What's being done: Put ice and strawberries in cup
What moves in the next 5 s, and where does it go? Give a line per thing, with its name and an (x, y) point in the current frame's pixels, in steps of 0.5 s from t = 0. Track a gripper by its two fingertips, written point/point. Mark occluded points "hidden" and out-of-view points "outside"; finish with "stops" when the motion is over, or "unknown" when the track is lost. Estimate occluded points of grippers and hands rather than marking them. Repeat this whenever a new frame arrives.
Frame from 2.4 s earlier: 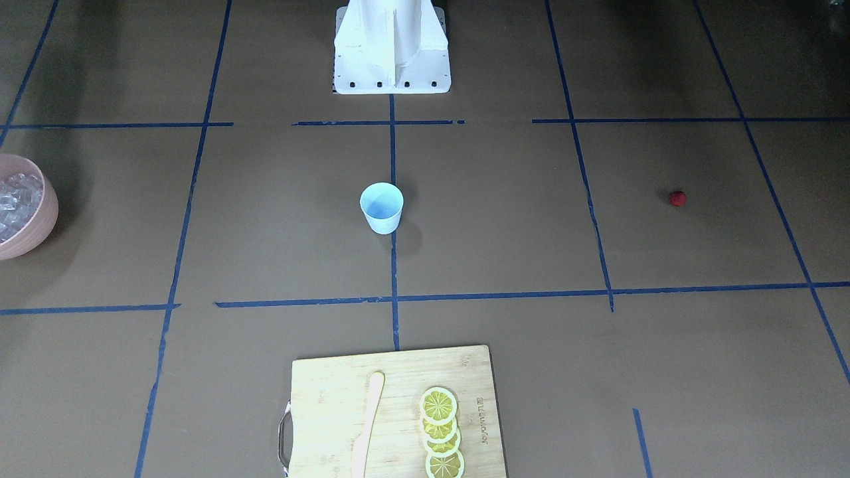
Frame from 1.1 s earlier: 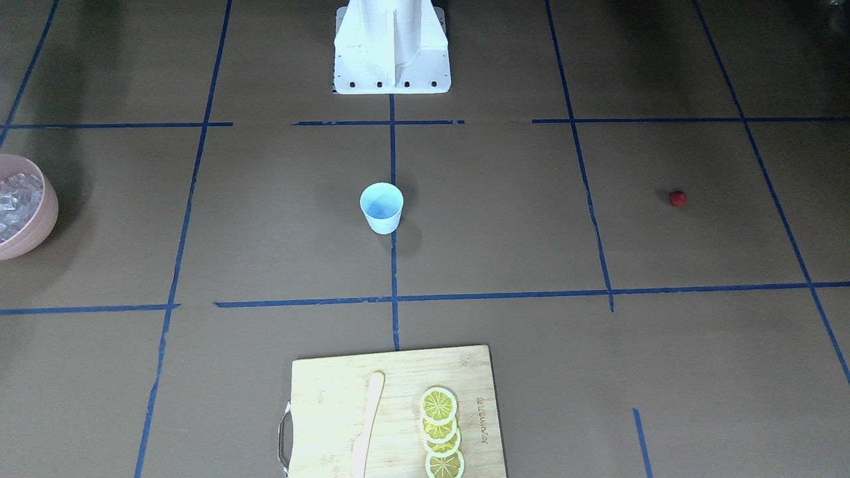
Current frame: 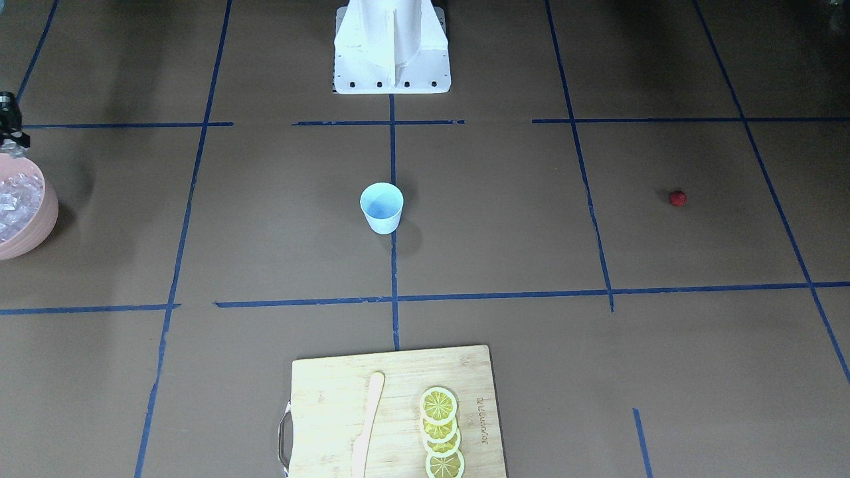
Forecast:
clear ice cube: (15, 149) (246, 144) (305, 156) (341, 170) (378, 184) hidden hidden hidden hidden hidden hidden
left gripper: (24, 145)/(4, 146) (256, 141)/(238, 140) (314, 153)/(296, 151) (350, 167)/(331, 165) (387, 181)/(366, 178) (365, 184)/(339, 179) (332, 184)/(300, 176) (239, 179)/(203, 171) (129, 174)/(91, 166) (93, 179)/(59, 173) (57, 185)/(27, 179)

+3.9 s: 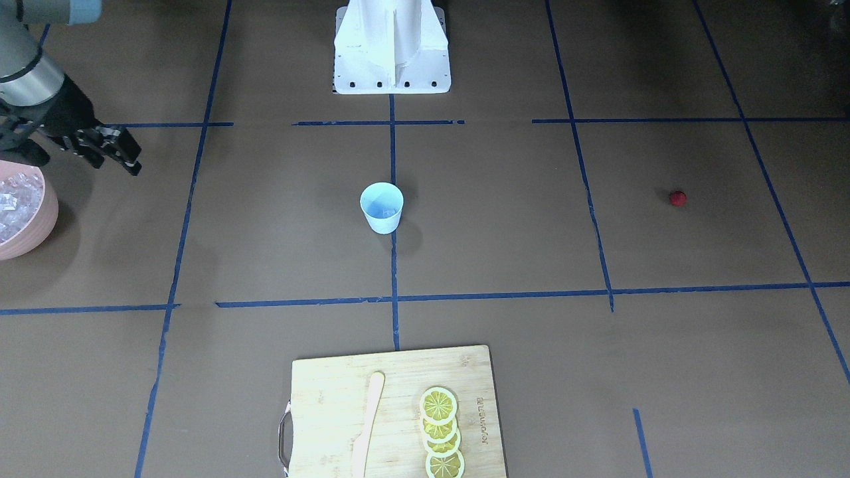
left gripper: (137, 173)/(98, 165) (101, 178)/(66, 171) (65, 184)/(34, 178) (29, 190)/(2, 184) (27, 195)/(0, 190) (27, 200)/(0, 195) (26, 203)/(0, 198) (24, 203)/(0, 199) (23, 203)/(0, 199) (18, 203)/(2, 199) (19, 194)/(4, 189)

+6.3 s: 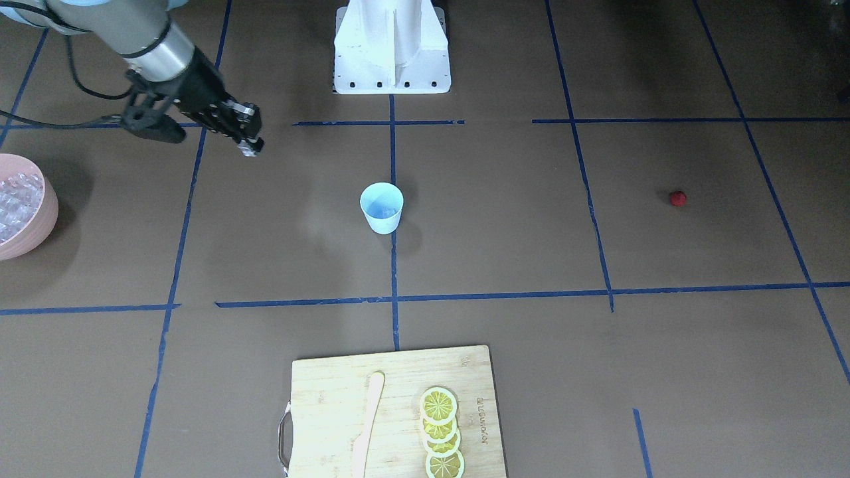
clear ice cube: (248, 149) (322, 172) (371, 187) hidden hidden hidden hidden hidden hidden hidden hidden
left gripper: (258, 147)/(242, 142) (331, 171)/(316, 166) (381, 189)/(364, 183) (386, 195)/(360, 186) (384, 194)/(349, 183) (289, 177)/(245, 165) (184, 176)/(151, 162) (83, 183)/(66, 167) (4, 189)/(0, 170) outside outside

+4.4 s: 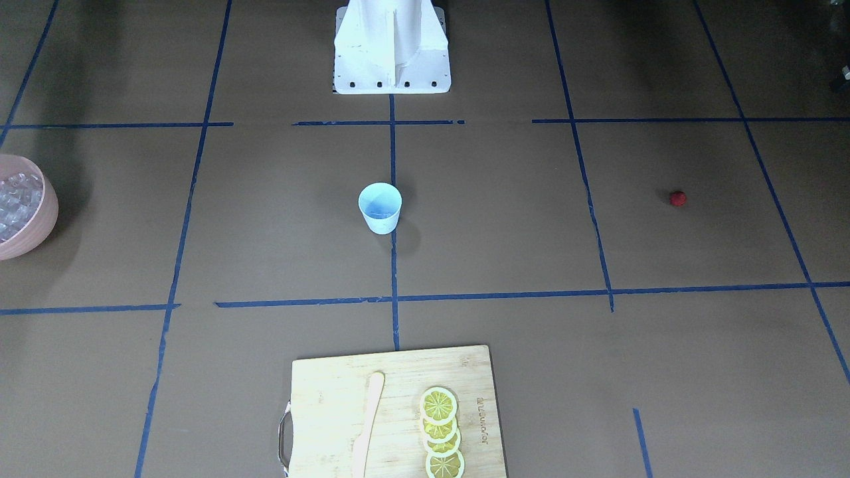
clear ice cube: hidden hidden hidden hidden hidden hidden (124, 147) (186, 159) (290, 177) (382, 194) (380, 200)
left gripper: outside outside outside (4, 222)/(0, 226) outside outside (130, 147)/(117, 149) (193, 160)/(180, 159) (296, 180)/(283, 177) (389, 198)/(376, 193) (390, 200)/(373, 193)

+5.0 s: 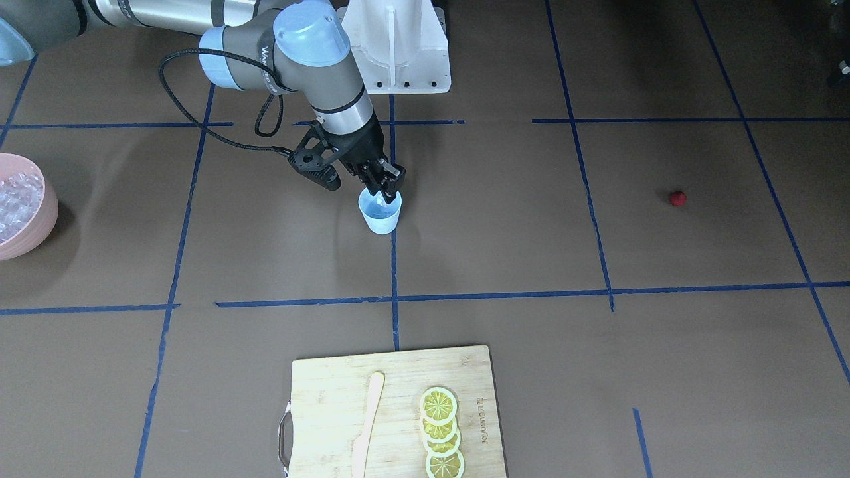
red strawberry: (677, 199) (677, 199) (677, 199) (677, 199) (677, 199) (677, 199) (678, 199) (679, 199) (679, 199) (646, 194) (558, 180)
left gripper: (390, 200)/(373, 193) (330, 187)/(305, 176) (269, 174)/(236, 160) (208, 160)/(167, 143) (153, 149)/(108, 135) (99, 139)/(49, 127) (69, 133)/(16, 123) stops
right gripper: outside outside outside (736, 138)/(784, 139) (710, 161)/(755, 160) (682, 185)/(725, 183) (667, 198)/(705, 196) (669, 198)/(699, 197) (670, 199)/(693, 198) (637, 194)/(656, 194) (549, 180)/(568, 181)

